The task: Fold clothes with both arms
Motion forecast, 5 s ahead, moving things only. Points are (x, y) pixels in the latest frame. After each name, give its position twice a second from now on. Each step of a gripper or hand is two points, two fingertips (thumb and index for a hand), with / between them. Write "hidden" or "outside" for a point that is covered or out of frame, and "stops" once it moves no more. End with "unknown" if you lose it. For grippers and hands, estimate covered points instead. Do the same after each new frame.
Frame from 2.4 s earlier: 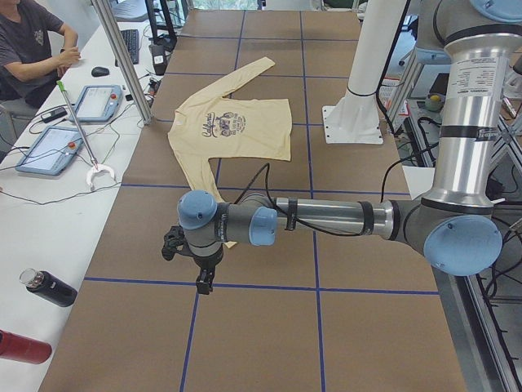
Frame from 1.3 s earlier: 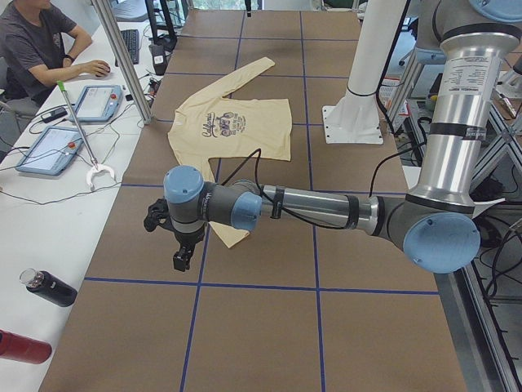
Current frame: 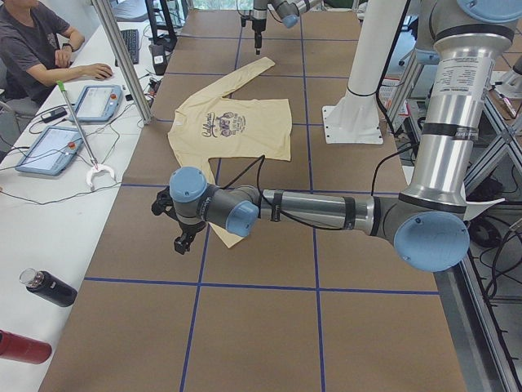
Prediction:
hand on the left: (105, 68)/(113, 72) (105, 68)/(113, 72) (105, 68)/(113, 73) (105, 69)/(113, 73) (106, 69)/(113, 73) (98, 63)/(105, 66) (84, 54)/(90, 55) (70, 45)/(75, 44) (66, 42)/(71, 41) stops
hand on the right: (56, 63)/(60, 68) (75, 57)/(80, 61) (94, 50)/(99, 55) (93, 53)/(97, 57) (72, 64)/(75, 68) (61, 66)/(62, 70) (59, 62)/(59, 66) (57, 58)/(55, 62) stops
robot's right gripper: (257, 53)/(256, 47) (264, 59)/(263, 52) (266, 61)/(265, 53) (269, 64)/(268, 56) (270, 64)/(270, 56) (270, 64)/(270, 58) (269, 64)/(269, 62) (265, 60)/(265, 60) (249, 60)/(249, 59) (234, 60)/(234, 60) (215, 62)/(215, 62)

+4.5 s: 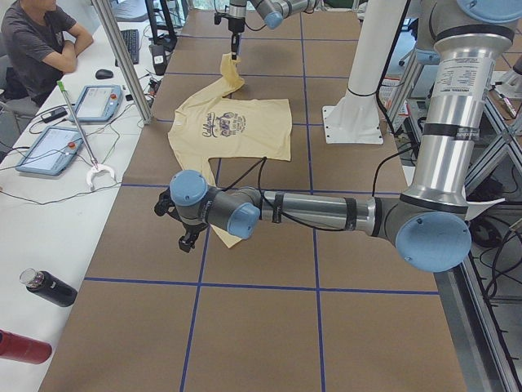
robot's left gripper: (192, 246)/(207, 222) (193, 248)/(207, 224) (193, 250)/(207, 226) (192, 251)/(206, 226) (188, 252)/(202, 227) (184, 251)/(198, 227) (182, 245)/(195, 221) (187, 223)/(197, 201) (217, 226)/(221, 204) (227, 244)/(229, 224) (231, 249)/(233, 228)
robot's right gripper: (236, 60)/(236, 60) (216, 61)/(216, 61) (205, 81)/(205, 81) (205, 100)/(205, 100) (204, 113)/(204, 113) (204, 122)/(203, 117) (205, 120)/(205, 111) (211, 101)/(213, 91) (226, 79)/(227, 69) (237, 60)/(236, 50) (239, 57)/(238, 48)

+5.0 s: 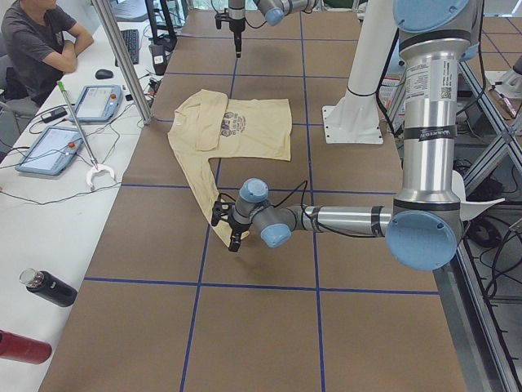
yellow long-sleeve shirt: (224, 141) (224, 141) (224, 141) (224, 141) (224, 141) (225, 139) (226, 136) (226, 132) (227, 128) stops
robot's left gripper: (231, 249)/(234, 228) (233, 247)/(236, 228) (234, 245)/(237, 229) (235, 241)/(236, 233) (235, 237)/(236, 232) (239, 221)/(239, 221) (217, 178)/(217, 178) (204, 127)/(205, 127) (201, 81)/(201, 81) (211, 68)/(211, 68) (208, 79)/(208, 79)
robot's right gripper: (239, 57)/(238, 48) (239, 57)/(238, 48) (239, 57)/(238, 48) (239, 57)/(238, 47) (239, 57)/(238, 47) (239, 57)/(238, 47) (240, 52)/(240, 43) (242, 46)/(242, 36) stops

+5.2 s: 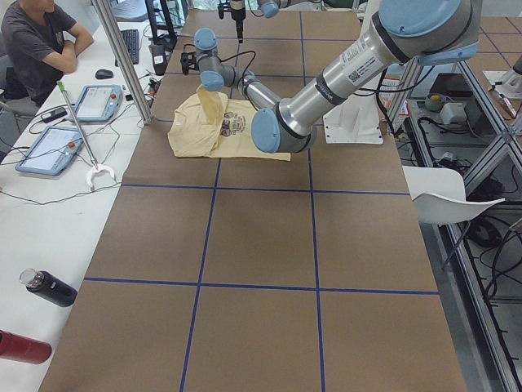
robot's left gripper: (208, 83)/(208, 83) (224, 88)/(224, 87) (234, 91)/(234, 83) (231, 94)/(232, 77) (234, 103)/(235, 85) (244, 119)/(245, 100) (249, 136)/(249, 118) stops
robot's right gripper: (242, 43)/(242, 32) (241, 44)/(241, 34) (241, 45)/(240, 34) (241, 46)/(241, 37) (242, 56)/(244, 49) (255, 72)/(258, 67) (273, 90)/(275, 84) (282, 100)/(284, 93) stops

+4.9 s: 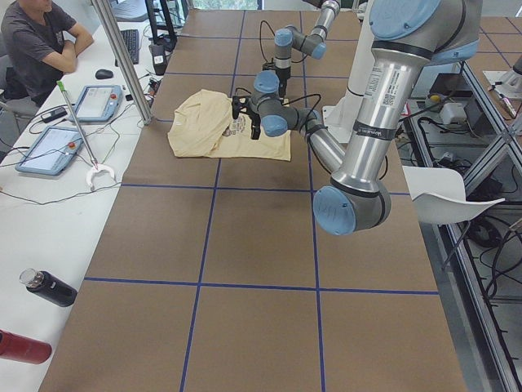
robot's left gripper: (253, 138)/(253, 119) (253, 138)/(253, 119) (253, 137)/(253, 119) (253, 137)/(253, 118) (253, 137)/(253, 119) (261, 141)/(260, 123) (274, 149)/(273, 133) (280, 154)/(279, 140) (283, 158)/(282, 144) (285, 160)/(285, 148) (286, 160)/(286, 150)

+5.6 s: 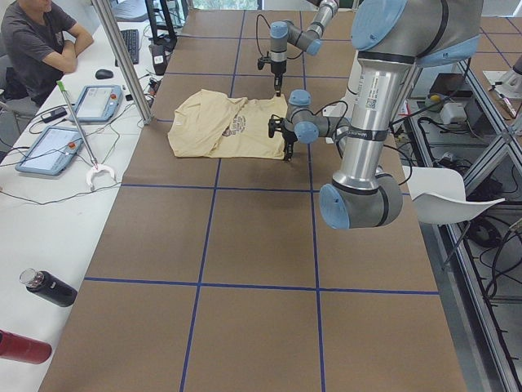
yellow long-sleeve shirt: (228, 127) (228, 127) (228, 127) (228, 126) (229, 126) (233, 125) (237, 124) (243, 122) (249, 121) (244, 121) (239, 121)
robot's left gripper: (285, 160)/(285, 152) (285, 162)/(285, 154) (286, 161)/(286, 155) (286, 160)/(286, 155) (287, 157)/(287, 157) (288, 154)/(288, 154) (295, 151)/(295, 151) (312, 144)/(312, 144) (309, 139)/(309, 138) (285, 130)/(285, 130) (259, 130)/(259, 130)
robot's right gripper: (279, 96)/(279, 96) (278, 96)/(278, 96) (278, 96)/(278, 96) (278, 96)/(278, 96) (277, 95)/(277, 95) (278, 93)/(278, 93) (285, 86)/(285, 86) (301, 82)/(301, 82) (300, 80)/(300, 80) (279, 78)/(279, 78) (260, 70)/(260, 70)

